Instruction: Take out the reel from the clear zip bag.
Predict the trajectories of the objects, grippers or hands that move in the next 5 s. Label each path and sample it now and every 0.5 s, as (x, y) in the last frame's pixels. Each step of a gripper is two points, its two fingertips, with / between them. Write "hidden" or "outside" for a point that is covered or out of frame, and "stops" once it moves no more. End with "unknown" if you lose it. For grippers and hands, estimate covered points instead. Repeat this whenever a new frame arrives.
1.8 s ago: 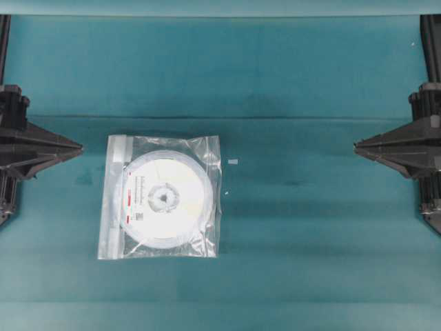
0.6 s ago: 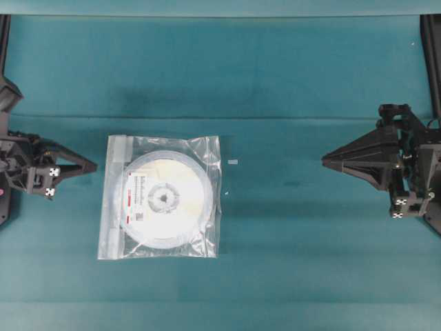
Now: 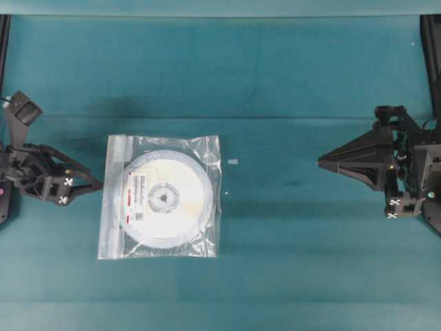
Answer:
robot's left gripper: (91, 168)/(105, 187) (102, 181)/(116, 197) (105, 182)/(118, 197) (112, 187)/(112, 187) (113, 185)/(113, 185) stops
robot's right gripper: (325, 161)/(325, 159) (325, 160)/(325, 158) (324, 161)/(324, 159) (324, 162)/(324, 160) (305, 178)/(305, 177) (248, 207)/(265, 182) (225, 202)/(244, 181) (209, 202)/(229, 182) (201, 202)/(221, 184) (197, 199)/(216, 183) (199, 200)/(216, 185)

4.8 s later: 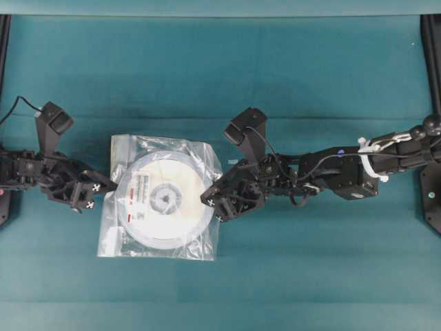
white filament reel: (165, 200) (163, 202) (160, 204) (170, 204) (182, 202) (194, 200) (215, 198) (237, 197) (262, 199) (283, 197) (303, 197)
robot's right gripper: (196, 199)/(215, 183) (194, 199)/(209, 186) (202, 196)/(208, 192) (208, 195)/(214, 191) (231, 189)/(236, 185) (238, 187)/(243, 184) (259, 185)/(263, 183) (281, 186)/(286, 183) (306, 187)/(311, 184) (327, 183)/(330, 182) (346, 184)/(350, 182)

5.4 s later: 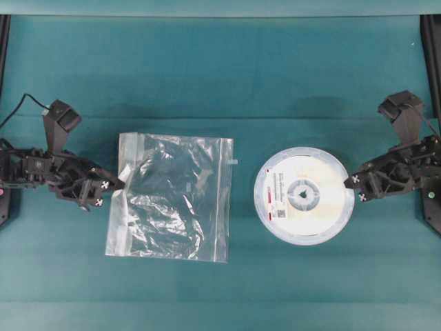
robot's left gripper: (123, 183)/(123, 183) (121, 183)/(121, 183) (121, 182)/(121, 183) (120, 182)/(121, 182) (112, 174)/(130, 191) (111, 173)/(128, 191) (107, 162)/(119, 186) (101, 149)/(107, 180) (95, 142)/(98, 177) (92, 136)/(92, 176) (92, 136)/(92, 176)
robot's right gripper: (348, 182)/(349, 182) (343, 180)/(348, 178) (327, 181)/(351, 169) (327, 178)/(350, 166) (328, 177)/(350, 165) (329, 176)/(350, 162) (327, 169)/(343, 150) (323, 179)/(333, 153) (325, 175)/(332, 142) (334, 173)/(337, 137) (333, 174)/(337, 138)

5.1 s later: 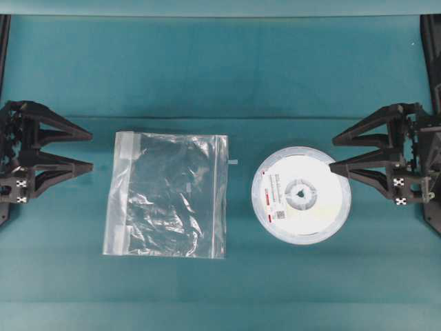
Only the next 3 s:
robot's left gripper: (92, 136)/(92, 176) (91, 135)/(91, 176) (86, 134)/(82, 182) stops
robot's right gripper: (333, 174)/(337, 138) (334, 176)/(336, 135) (334, 177)/(335, 131) stops

